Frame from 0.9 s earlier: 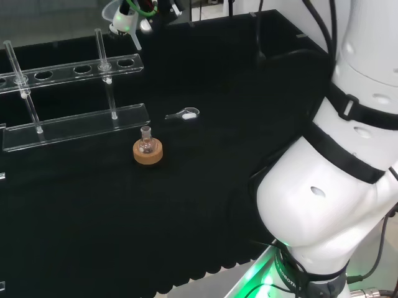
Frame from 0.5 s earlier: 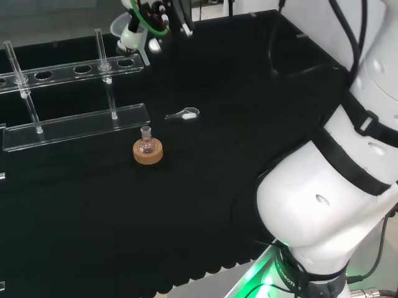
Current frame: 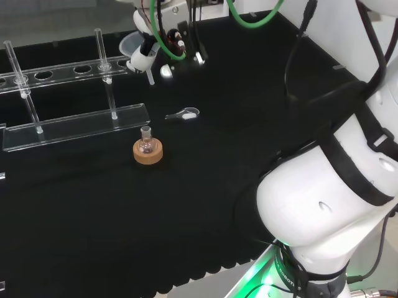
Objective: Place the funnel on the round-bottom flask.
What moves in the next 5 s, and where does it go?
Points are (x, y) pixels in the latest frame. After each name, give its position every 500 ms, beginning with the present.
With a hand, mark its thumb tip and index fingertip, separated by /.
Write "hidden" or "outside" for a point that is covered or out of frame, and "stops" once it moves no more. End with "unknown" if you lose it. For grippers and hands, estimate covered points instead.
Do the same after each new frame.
translucent plastic funnel: (139, 55) (139, 69) (139, 83) (139, 96) (138, 100) (138, 103) (139, 107) (142, 110) (142, 112) (142, 115) (142, 117)
five-fingered robot hand: (141, 42)/(129, 67) (141, 56)/(131, 81) (141, 70)/(132, 94) (142, 81)/(133, 106) (140, 83)/(133, 110) (140, 86)/(132, 113) (141, 89)/(134, 117) (143, 91)/(136, 119) (142, 93)/(137, 122) (142, 95)/(137, 125) (141, 97)/(138, 129)

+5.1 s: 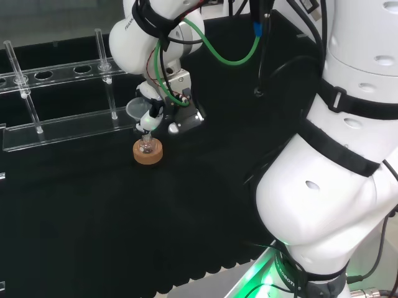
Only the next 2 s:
five-fingered robot hand: (140, 97)/(137, 129) (136, 96)/(136, 132) (132, 92)/(136, 133) (129, 77)/(131, 127) (133, 60)/(132, 112)

